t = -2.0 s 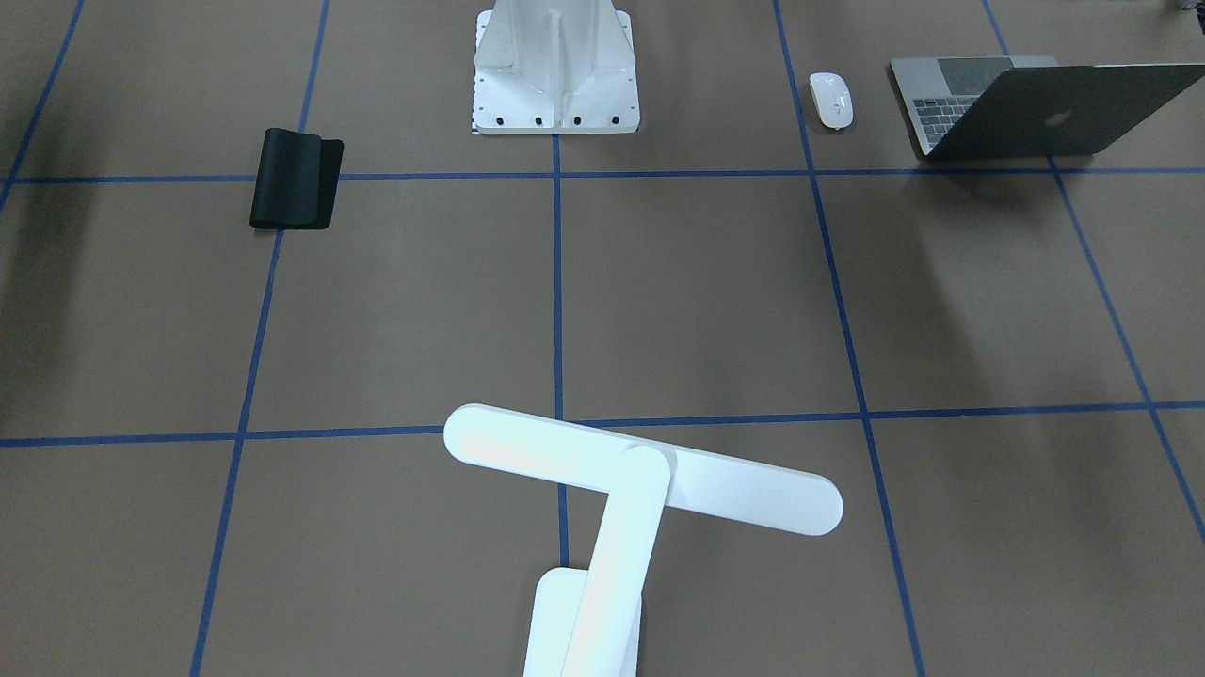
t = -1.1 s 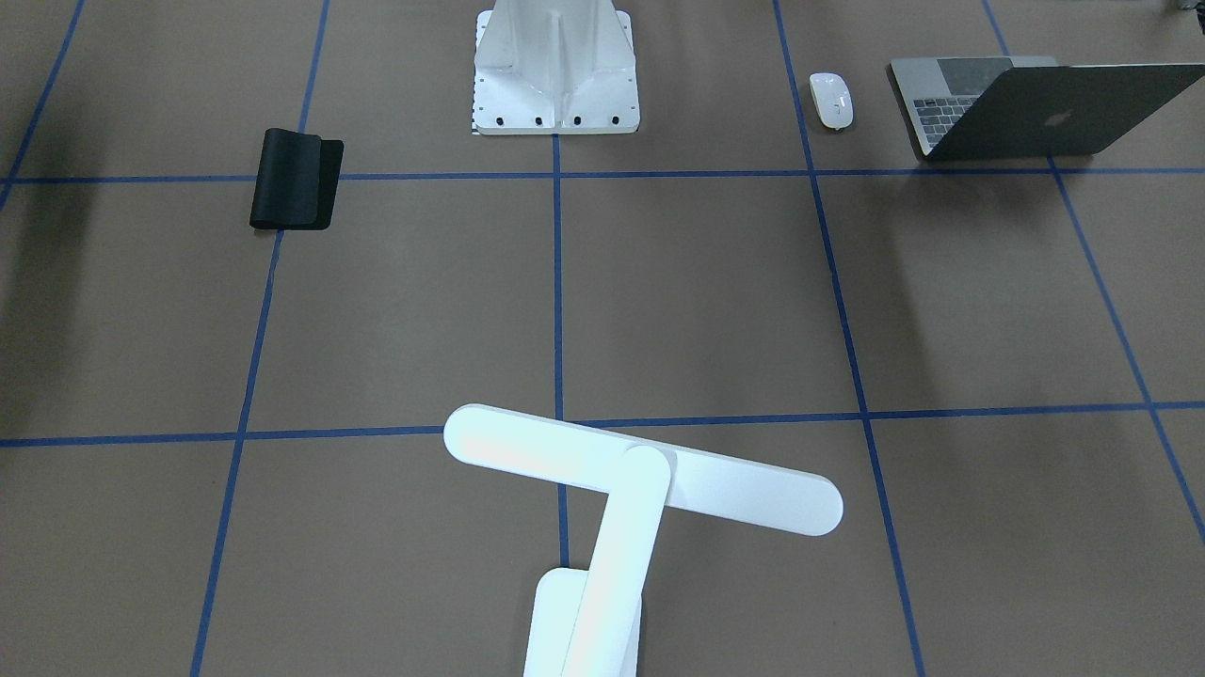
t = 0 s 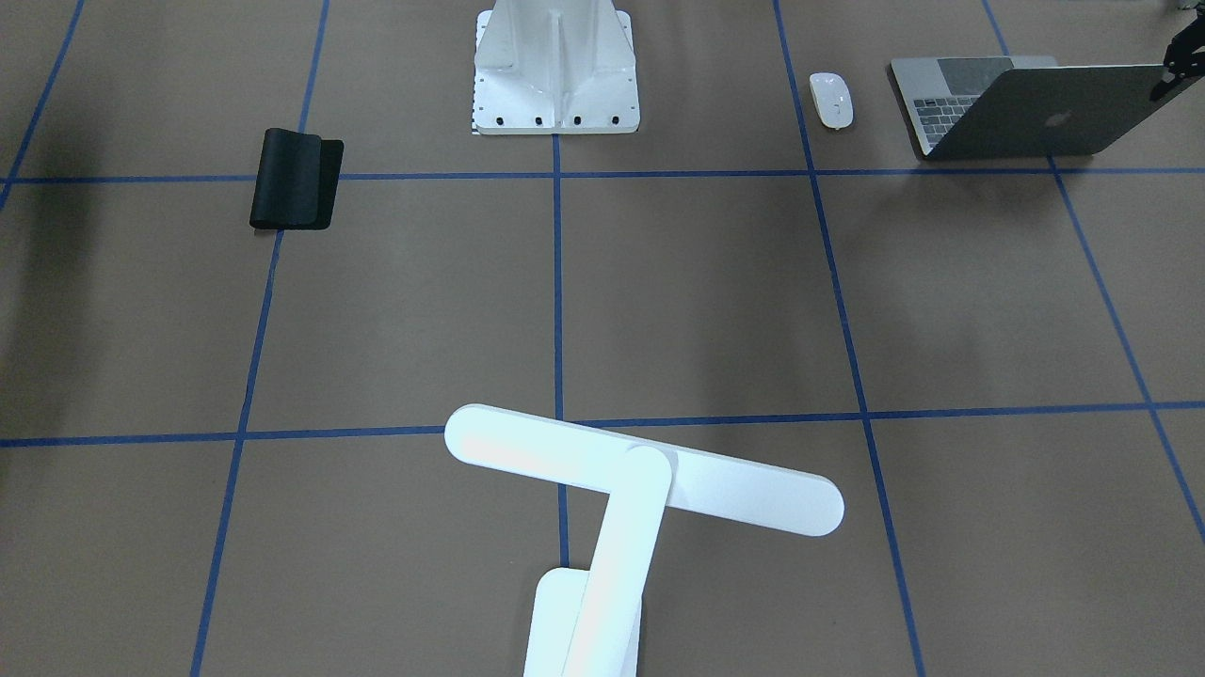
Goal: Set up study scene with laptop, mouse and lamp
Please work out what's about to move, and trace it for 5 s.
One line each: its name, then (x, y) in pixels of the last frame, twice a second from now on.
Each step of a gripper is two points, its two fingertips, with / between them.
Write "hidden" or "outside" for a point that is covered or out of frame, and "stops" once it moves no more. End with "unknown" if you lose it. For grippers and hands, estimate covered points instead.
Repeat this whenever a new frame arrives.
robot's left gripper: outside/(1155, 98) (1155, 139)/(1104, 90) (1107, 106)/(1064, 52) (1104, 108)/(1073, 47) (1089, 116)/(1063, 55) (1079, 115)/(1057, 61) (1073, 111)/(1056, 64) (1065, 108)/(1057, 66) (1054, 107)/(1050, 67) (1051, 96)/(1049, 78) (1051, 88)/(1050, 81)

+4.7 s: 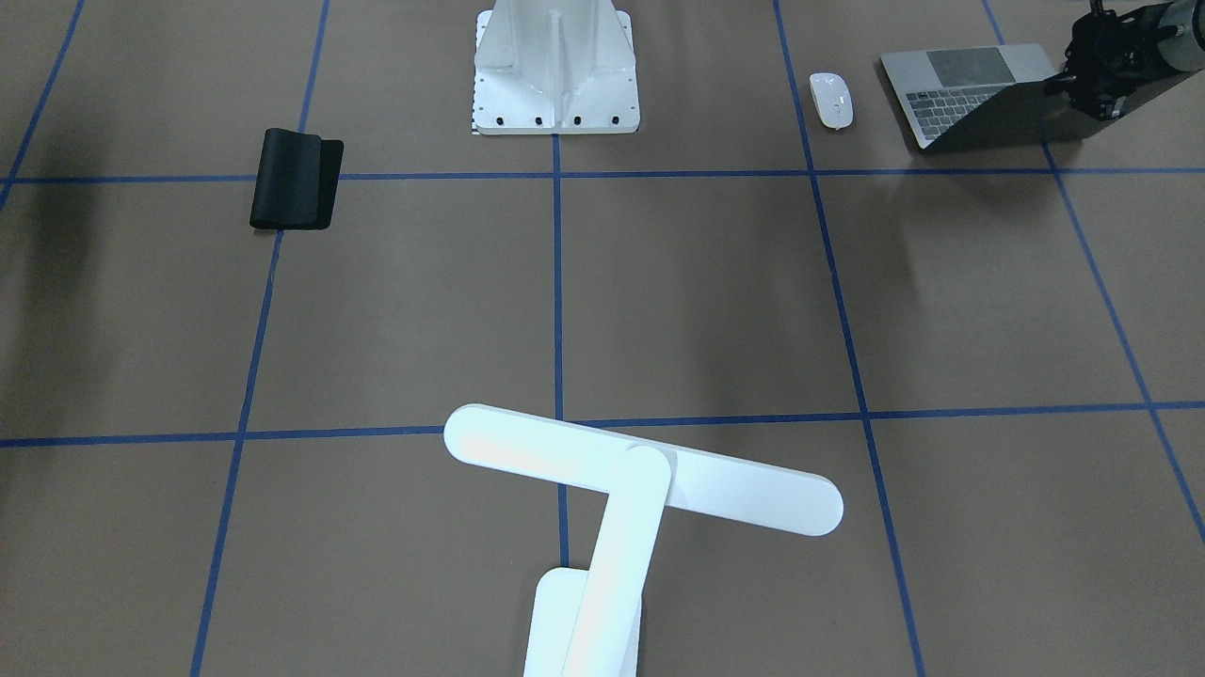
grey laptop: (1011, 102) (1007, 99) (1002, 96) (1015, 123) (1016, 158) (1012, 193) (1008, 228) (971, 236) (929, 240) (885, 251) (832, 296)
robot's left gripper: (1050, 90)/(1050, 83) (1052, 87)/(1051, 80) (1059, 84)/(1059, 81) (1085, 100)/(1085, 97) (1122, 120)/(1121, 116) (1141, 165)/(1139, 161) (1078, 190)/(1076, 186) (955, 181)/(952, 177) (876, 175)/(874, 171) (870, 200)/(868, 196) (785, 252)/(784, 248)

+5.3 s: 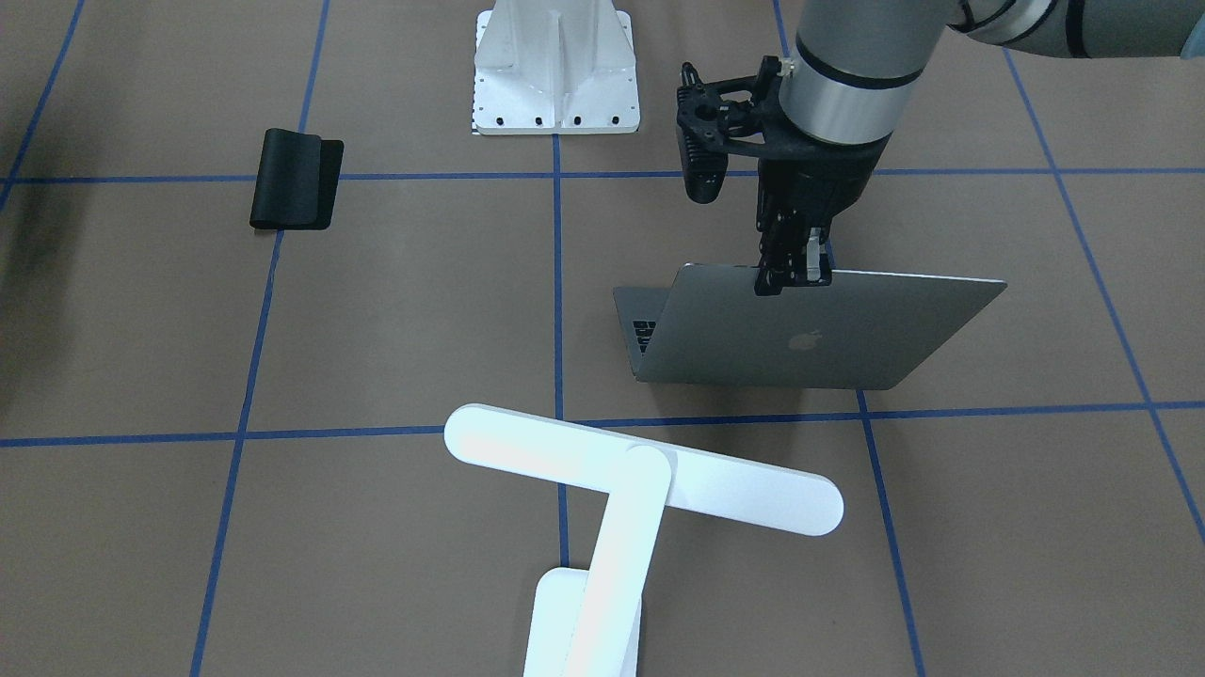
grey laptop: (796, 327) (783, 335) (770, 343) (758, 349) (746, 350) (735, 350) (725, 350) stops
robot's left gripper: (763, 293)/(762, 289) (745, 303)/(744, 298) (736, 314)/(735, 310) (720, 333)/(719, 329) (698, 326)/(698, 322) (701, 333)/(698, 316) (727, 298)/(716, 264) (915, 207)/(849, 156) (1123, 172)/(1036, 146) (1142, 184)/(1068, 168) (1138, 191)/(1067, 171)
robot's right gripper: outside outside outside outside outside outside outside outside (152, 159)/(89, 187) (237, 123)/(175, 143) (256, 158)/(196, 172)

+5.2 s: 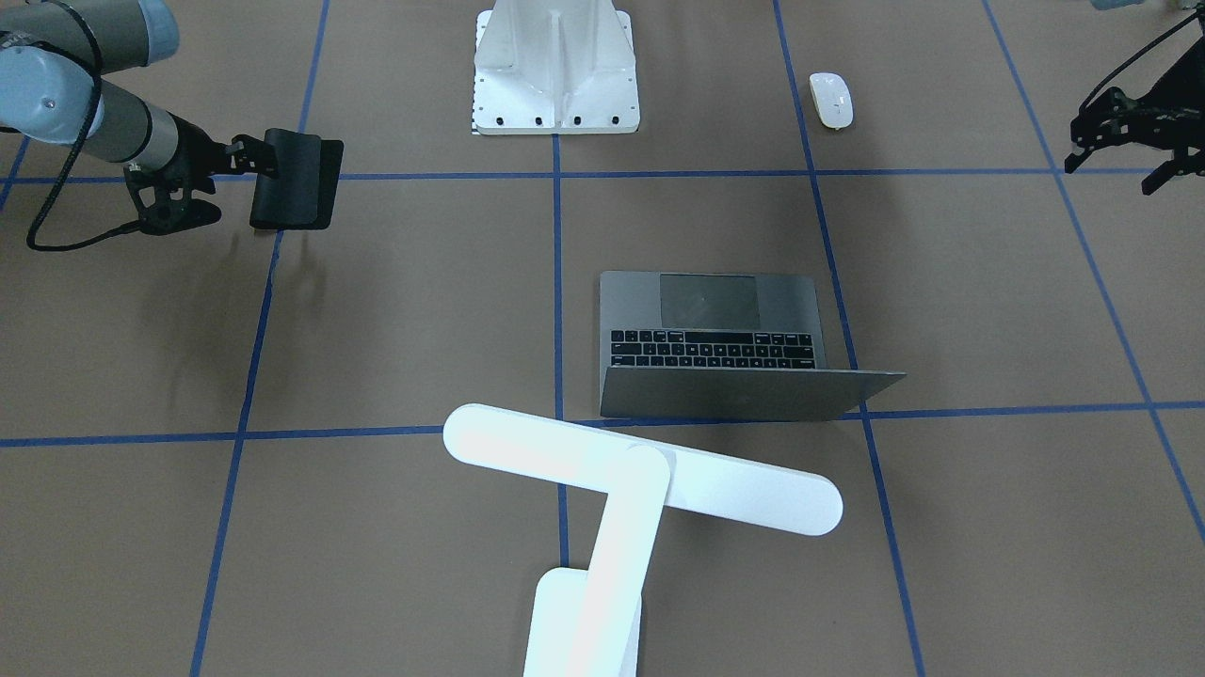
black mouse pad: (296, 181) (296, 181) (296, 181) (296, 181) (296, 181) (295, 183) (294, 196) (293, 208) (298, 246) (310, 305) (322, 365)
robot's left gripper: (1141, 190)/(1069, 170) (1143, 187)/(1071, 167) (1144, 184)/(1073, 163) (1144, 183)/(1074, 161) (1145, 182)/(1075, 160) (1145, 181)/(1075, 159) (1145, 179)/(1075, 157) (1145, 179)/(1076, 157) (1156, 181)/(1084, 161) stops
robot's right gripper: (273, 170)/(216, 184) (290, 171)/(234, 184) (294, 170)/(248, 182) (292, 169)/(251, 179) (290, 170)/(250, 179) (285, 171)/(260, 177) (278, 174)/(272, 175) (275, 179)/(272, 180) (258, 198)/(255, 199) (259, 242)/(255, 244) (305, 305)/(301, 306)

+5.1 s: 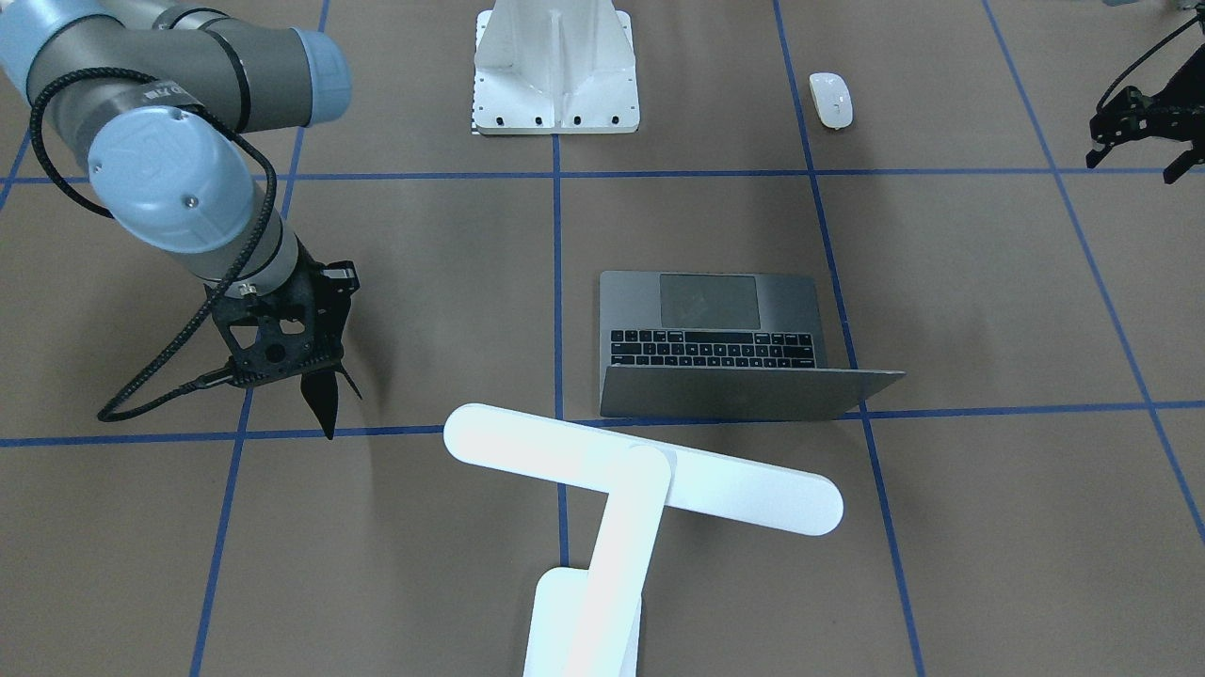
black mouse pad: (324, 374) (350, 356) (376, 342) (397, 352) (407, 357) stops
robot's left gripper: (1164, 180)/(1092, 164) (1161, 180)/(1090, 166) (1161, 180)/(1090, 166) (1160, 180)/(1090, 167) (1142, 179)/(1074, 173) (1080, 177)/(1020, 174) (997, 151)/(941, 151) (928, 125)/(873, 127) (892, 105)/(839, 108) (867, 106)/(814, 108) (862, 100)/(810, 101)
robot's right gripper: (312, 312)/(308, 313) (362, 315)/(357, 316) (364, 271)/(359, 272) (375, 264)/(336, 272) (395, 263)/(309, 285) (373, 274)/(290, 302) (361, 265)/(279, 294) (327, 257)/(243, 285) (323, 257)/(240, 284) stops

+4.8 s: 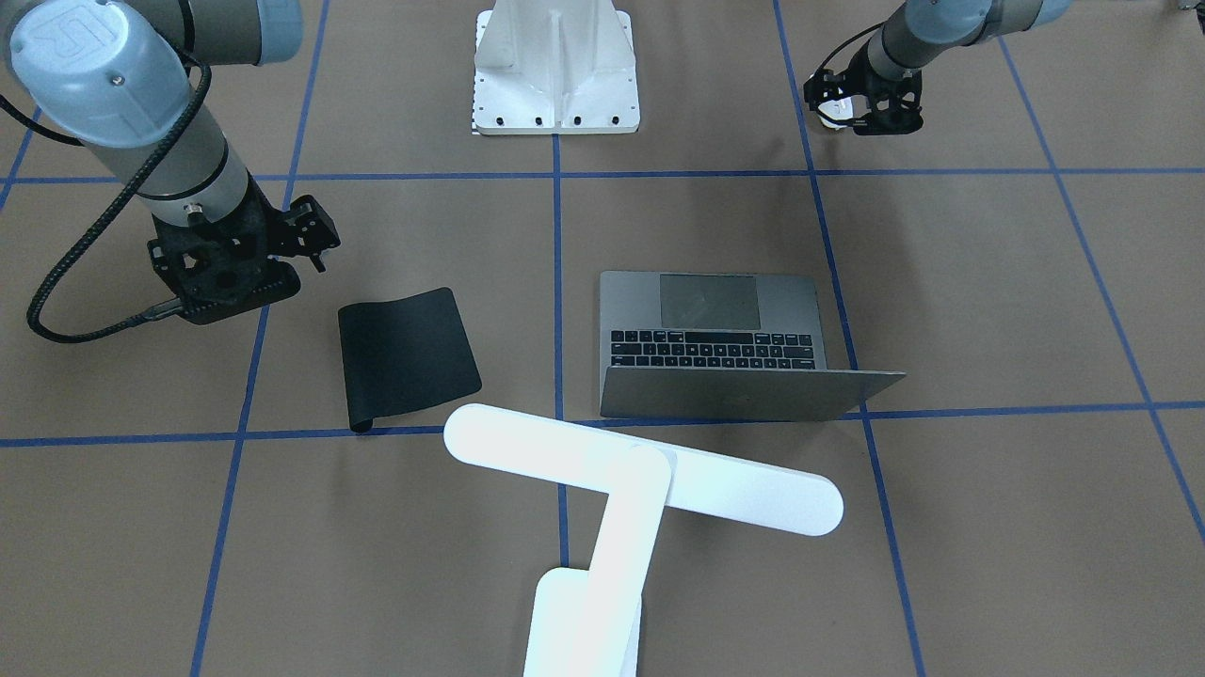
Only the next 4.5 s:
robot's left gripper: (865, 104)/(812, 105) (858, 95)/(807, 95) (856, 92)/(805, 92) (856, 89)/(806, 89) (856, 89)/(807, 89) (856, 92)/(810, 91) (849, 95)/(804, 93) (845, 94)/(804, 93) stops

